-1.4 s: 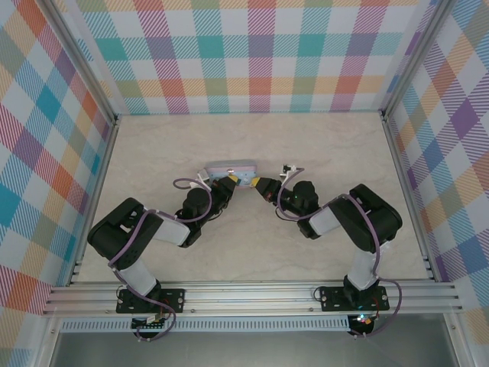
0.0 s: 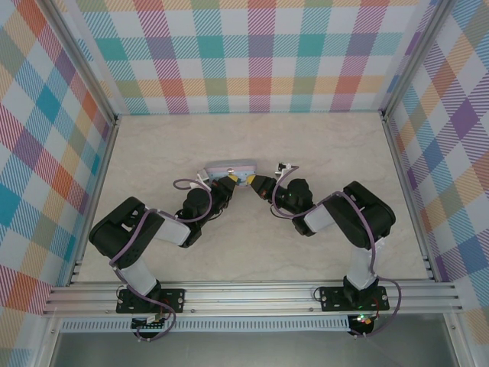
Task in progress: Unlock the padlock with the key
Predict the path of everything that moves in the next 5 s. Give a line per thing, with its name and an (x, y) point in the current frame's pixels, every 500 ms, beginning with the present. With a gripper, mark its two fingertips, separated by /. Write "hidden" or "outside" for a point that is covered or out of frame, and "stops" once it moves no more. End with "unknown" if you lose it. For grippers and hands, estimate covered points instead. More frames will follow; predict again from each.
robot's right gripper: (249, 178)/(249, 178) (248, 178)/(248, 179) (249, 178)/(249, 178) (248, 177)/(248, 177) (246, 177)/(246, 177) (246, 177)/(246, 177) (244, 178)/(244, 178) (257, 183)/(262, 187) (243, 198)/(258, 186) (246, 209)/(255, 192) (239, 198)/(244, 187)

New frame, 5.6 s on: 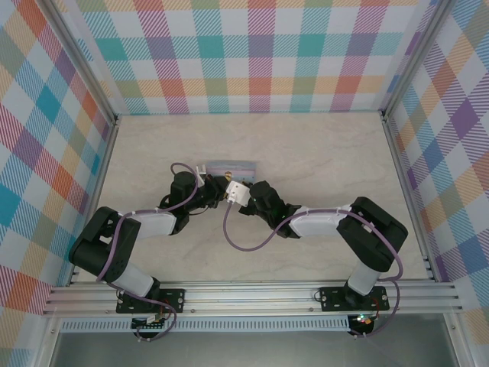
light blue tin box: (231, 175) (232, 175) (232, 178) (231, 180) (228, 178) (220, 174) stops
robot's left gripper: (232, 183)/(232, 182) (232, 183)/(232, 183) (229, 194)/(230, 193) (223, 203)/(229, 197) (195, 195)/(204, 187) (185, 196)/(194, 187) (188, 177)/(195, 169) (198, 166)/(203, 160) (206, 163)/(210, 157) stops
robot's right gripper: (238, 190)/(240, 186) (238, 190)/(238, 189) (244, 201)/(253, 190) (255, 196)/(273, 190) (238, 175)/(256, 177) (227, 156)/(243, 157) (236, 189)/(249, 185) (228, 199)/(238, 194) (224, 200)/(232, 196) (224, 199)/(230, 196) (226, 198)/(228, 197)

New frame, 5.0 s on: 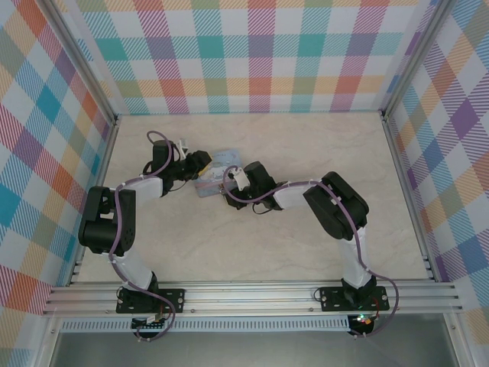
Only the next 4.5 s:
robot's left gripper: (208, 165)/(213, 159) (211, 172)/(216, 166) (215, 177)/(221, 172) (219, 178)/(224, 172) (219, 177)/(225, 172) (207, 165)/(217, 157) (179, 171)/(192, 163) (160, 178)/(174, 165) (137, 200)/(158, 187) (146, 195)/(168, 187)
robot's right gripper: (226, 198)/(228, 197) (236, 193)/(237, 193) (239, 192)/(241, 192) (238, 183)/(239, 183) (243, 176)/(244, 176) (252, 183)/(253, 183) (254, 225)/(256, 226) (261, 213)/(275, 214) (310, 187)/(338, 185) (320, 181)/(346, 180)

